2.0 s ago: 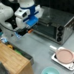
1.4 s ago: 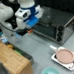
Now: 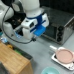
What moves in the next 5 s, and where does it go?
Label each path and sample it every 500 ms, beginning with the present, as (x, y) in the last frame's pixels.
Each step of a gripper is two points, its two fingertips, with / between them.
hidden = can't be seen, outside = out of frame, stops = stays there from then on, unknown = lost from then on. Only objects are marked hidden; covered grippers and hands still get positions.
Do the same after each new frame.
gripper: (35, 40)/(43, 34) (42, 44)/(49, 38) (45, 49)/(52, 41) (45, 56)/(53, 48) (47, 60)/(55, 52) (46, 65)/(54, 56) (46, 69)/(53, 59) (47, 73)/(54, 64) outside/(55, 66) outside/(54, 67) outside/(54, 67)

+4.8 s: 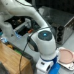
gripper: outside/(54, 67) outside/(54, 67) outside/(54, 67) outside/(54, 67) outside/(54, 67) outside/(53, 69) outside/(53, 70) outside/(55, 71) outside/(56, 71) outside/(55, 72) outside/(55, 73)

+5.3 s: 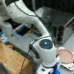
gripper: outside/(55, 73) outside outside outside outside (53, 73)/(56, 69) (58, 67)/(61, 63) (61, 61)/(64, 58) (63, 58)/(66, 55) (63, 57)/(66, 54) (64, 58)/(67, 55)

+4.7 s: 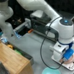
gripper: (63, 58)/(66, 55) (64, 58)/(67, 55) (63, 58)/(68, 54) (63, 59)/(69, 53) (62, 56)/(70, 50) (62, 54)/(69, 48) (60, 51)/(67, 45) (52, 45)/(59, 39) (45, 41)/(51, 35) (41, 41)/(46, 35) (39, 41)/(45, 35)

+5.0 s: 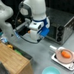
gray drawer: (14, 56) (14, 56) (14, 56) (14, 56) (14, 56) (14, 56) (14, 56) (14, 56) (14, 56) (14, 56) (15, 55)
gripper: (39, 41)/(45, 35) (31, 40)/(37, 34) (24, 42)/(30, 36) (21, 44)/(27, 37) (20, 45)/(27, 38) (19, 47)/(26, 40) (18, 49)/(26, 42) (19, 50)/(26, 43) (19, 52)/(27, 45) (20, 52)/(27, 46) (22, 51)/(29, 44)

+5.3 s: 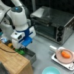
gray drawer: (17, 54) (19, 53) (20, 52) (21, 51) (22, 51) stops
yellow toy bell pepper: (11, 46) (13, 45) (15, 44) (17, 43) (17, 43) (18, 42) (18, 42) (17, 42) (17, 42) (17, 43) (17, 43)
green toy vegetable: (20, 51) (22, 50) (24, 49) (25, 48) (25, 48) (26, 48) (26, 47) (26, 47) stops
gripper: (23, 49)/(31, 43) (25, 47)/(32, 42) (26, 46)/(33, 41) (30, 45)/(37, 40) (32, 45)/(38, 40) (32, 45)/(39, 40) (31, 44)/(38, 39) (31, 44)/(38, 39) (31, 44)/(38, 39) (30, 42)/(38, 37) (31, 40)/(38, 35)

